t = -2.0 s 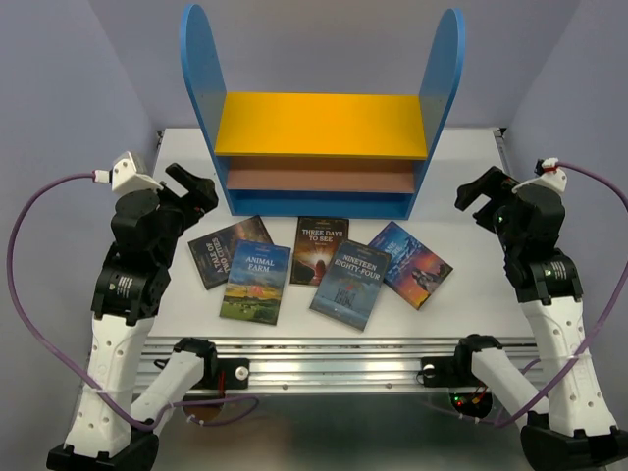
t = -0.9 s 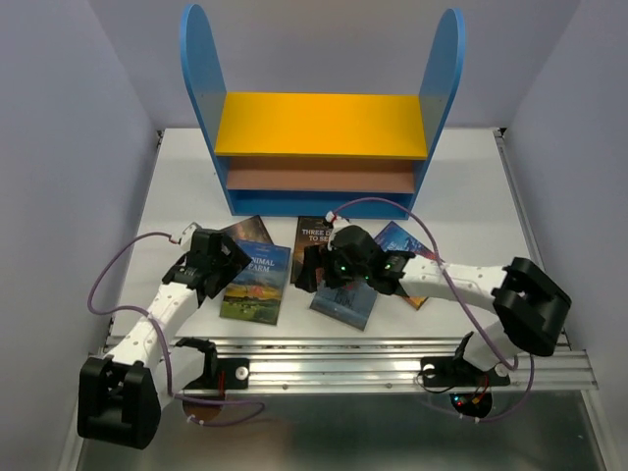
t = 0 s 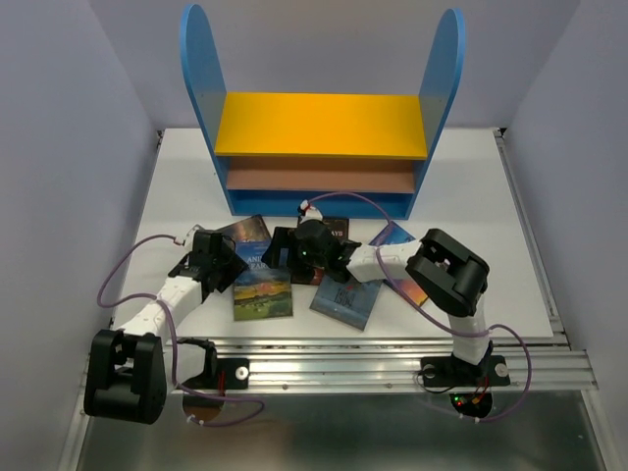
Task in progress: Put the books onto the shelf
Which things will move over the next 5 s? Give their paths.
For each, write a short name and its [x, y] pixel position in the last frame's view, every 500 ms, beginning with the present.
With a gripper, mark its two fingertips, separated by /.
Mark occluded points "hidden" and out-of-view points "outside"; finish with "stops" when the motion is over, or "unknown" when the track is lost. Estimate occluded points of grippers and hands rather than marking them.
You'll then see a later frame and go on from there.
Animal Farm book: [263, 280] [267, 277] [272, 267] [277, 258] [276, 243] [272, 223] [268, 204] [223, 109] [223, 106] [227, 99] [226, 93]
robot's left gripper: [233, 279]/[245, 266] [236, 275]/[245, 267] [237, 274]/[245, 267] [246, 261]/[265, 248] [266, 242]/[280, 243] [279, 248]/[280, 250] [258, 210]/[259, 211] [214, 115]/[217, 116] [223, 122]/[226, 122] [228, 118]/[231, 118] [227, 111]/[231, 111]
robot's right gripper: [264, 257]/[290, 257] [271, 261]/[285, 262] [274, 259]/[275, 258] [280, 250]/[281, 250] [303, 224]/[304, 224] [306, 221]/[307, 220] [326, 198]/[359, 192] [353, 191]/[387, 189] stops

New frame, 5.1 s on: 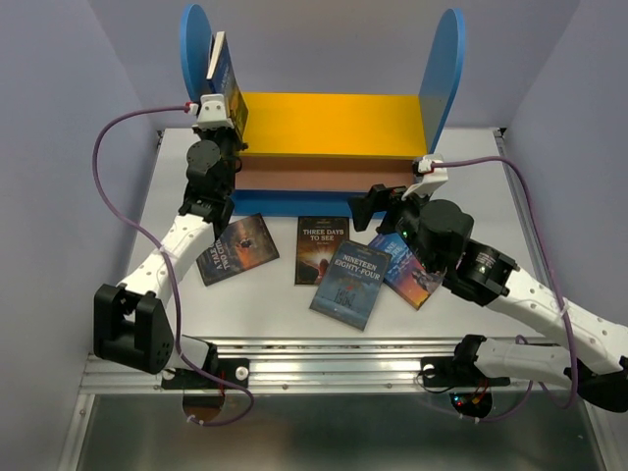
Animal Farm book: [226, 91] [214, 84] stops
robot's left gripper: [226, 111]/[229, 110] [215, 106]/[218, 106] [213, 106]/[224, 105] [209, 114]/[226, 110] [194, 130]/[229, 119] [194, 186]/[224, 169] [282, 257]/[309, 251] [322, 275]/[346, 276] [331, 274]/[348, 275] [333, 271]/[346, 272] [340, 265]/[352, 268]
robot's right gripper: [351, 195]/[388, 190] [350, 196]/[387, 190] [349, 196]/[386, 191] [348, 197]/[385, 191] [347, 199]/[383, 193] [346, 208]/[381, 204] [357, 255]/[388, 259] [365, 278]/[392, 288] [358, 277]/[381, 289] [361, 281]/[364, 283] [362, 274]/[365, 275]

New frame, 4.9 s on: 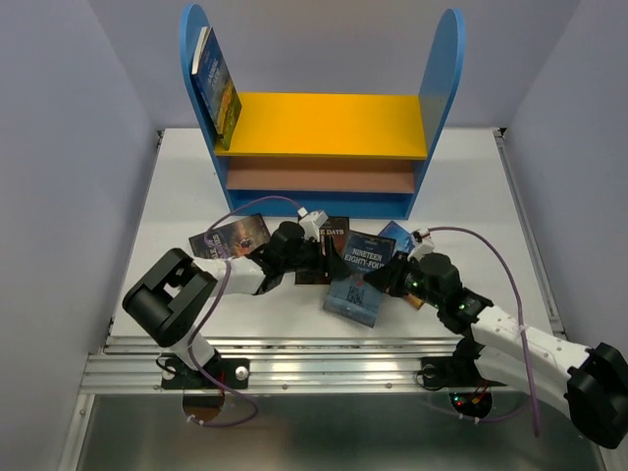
Nineteen Eighty-Four book: [360, 279] [352, 260] [338, 256] [300, 177] [278, 140] [259, 113] [241, 92] [225, 93] stops
robot's left gripper: [339, 269]/[351, 271] [341, 252]/[349, 259] [331, 252]/[334, 255] [299, 186]/[305, 188] [272, 112]/[281, 113] [246, 94]/[254, 95] [238, 96]/[245, 96] [216, 97]/[228, 96] [210, 97]/[229, 95] [208, 104]/[225, 101] [207, 112]/[226, 108]
robot's right gripper: [362, 277]/[365, 277] [357, 260]/[359, 259] [347, 242]/[363, 233] [370, 220]/[397, 217] [369, 224]/[398, 219] [365, 218]/[395, 212] [363, 218]/[394, 212] stops

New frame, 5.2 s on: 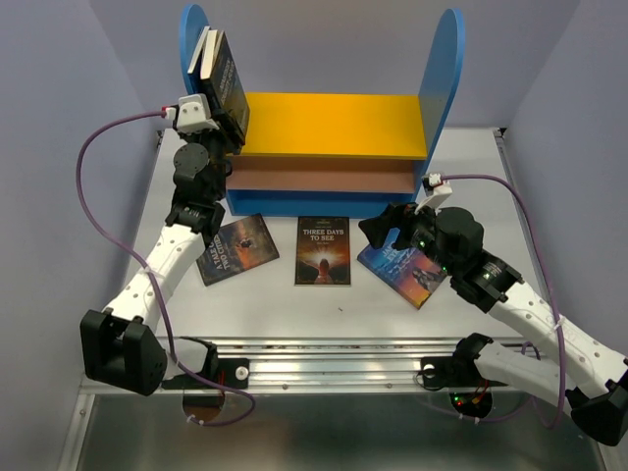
robot's left gripper: [207, 115]/[231, 110] [198, 124]/[234, 114] [198, 132]/[235, 123] [262, 137]/[299, 133] [253, 124]/[290, 120] [241, 119]/[277, 116] [240, 115]/[276, 114] [247, 105]/[283, 106] [253, 98]/[288, 104] [251, 157]/[282, 161] [237, 146]/[270, 152]
robot's right gripper: [361, 220]/[390, 215] [360, 222]/[388, 217] [360, 223]/[388, 217] [363, 222]/[391, 217] [367, 222]/[396, 219] [367, 222]/[396, 219] [367, 224]/[396, 221] [367, 225]/[396, 222] [367, 226]/[397, 223] [373, 231]/[404, 232] [374, 235]/[404, 236]

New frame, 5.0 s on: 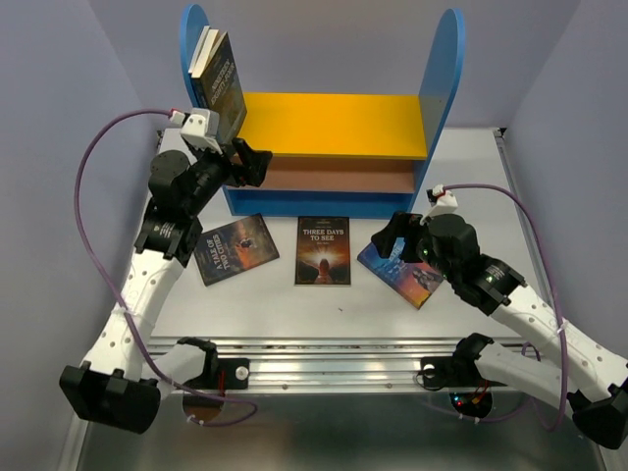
robot's left gripper: [237, 146]/[270, 152] [235, 137]/[261, 160] [235, 128]/[259, 151] [230, 119]/[255, 139] [229, 117]/[255, 136] [221, 119]/[250, 137] [254, 198]/[278, 195] [277, 265]/[302, 255] [285, 270]/[309, 259] [299, 263]/[304, 262] [302, 263]/[304, 262]
robot's right gripper: [374, 235]/[404, 236] [373, 237]/[405, 238] [371, 236]/[402, 237] [371, 235]/[403, 236] [372, 234]/[403, 236] [370, 235]/[402, 236] [359, 246]/[389, 246] [340, 259]/[368, 262] [332, 263]/[359, 269] [327, 258]/[351, 267] [331, 265]/[352, 268]

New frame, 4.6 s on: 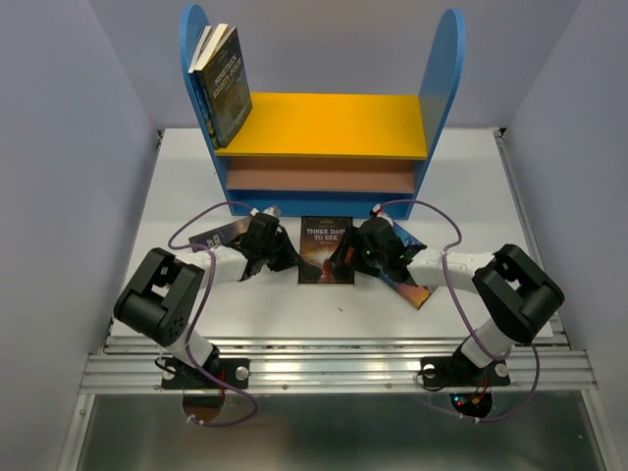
Three Days to See book: [327, 250] [328, 251] [330, 251] [330, 251] [330, 247] [332, 248] [332, 245] [333, 229] [327, 219] [321, 219] [310, 190]
robot's left gripper: [300, 263]/[303, 262] [303, 263]/[305, 262] [303, 263]/[305, 262] [303, 263]/[305, 262] [306, 263]/[308, 263] [307, 264]/[308, 263] [305, 267]/[318, 263] [298, 252]/[321, 246] [297, 236]/[313, 235] [305, 230]/[307, 230] [300, 214]/[302, 214]
robot's right gripper: [328, 260]/[350, 267] [331, 264]/[352, 267] [335, 263]/[350, 265] [344, 268]/[352, 270] [325, 251]/[334, 253] [330, 253]/[337, 255] [340, 255]/[340, 255] [348, 241]/[348, 241] [347, 237]/[347, 237] [343, 239]/[343, 239] [350, 220]/[373, 215]

